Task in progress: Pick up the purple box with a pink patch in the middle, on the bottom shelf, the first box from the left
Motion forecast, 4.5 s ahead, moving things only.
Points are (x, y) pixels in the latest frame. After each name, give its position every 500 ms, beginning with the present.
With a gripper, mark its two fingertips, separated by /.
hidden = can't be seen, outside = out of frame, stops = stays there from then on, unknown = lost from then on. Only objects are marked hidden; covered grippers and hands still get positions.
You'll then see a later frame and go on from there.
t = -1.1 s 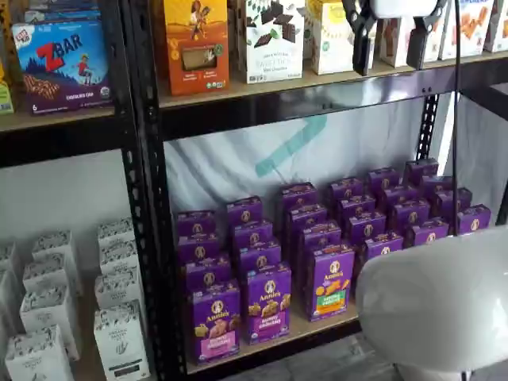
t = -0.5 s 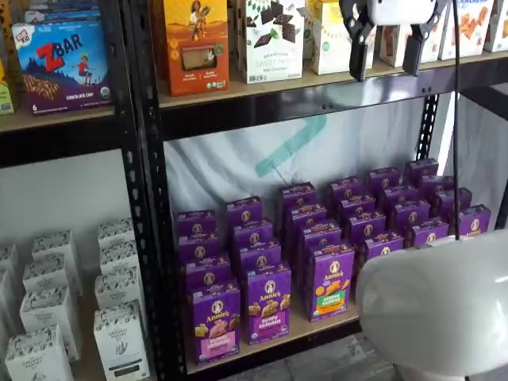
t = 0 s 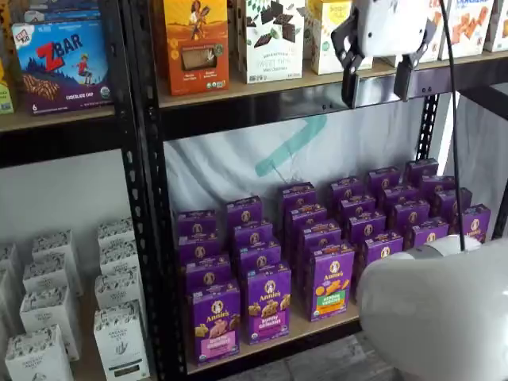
white gripper with black fingers: (350, 108)/(403, 101) (334, 152)/(386, 145) (322, 190)/(371, 183) (310, 228)/(355, 220) (300, 262)/(342, 253) (290, 287)/(331, 277) (280, 303)/(320, 291) (269, 309)/(308, 299) (256, 310)/(293, 300) (241, 304)/(277, 294)

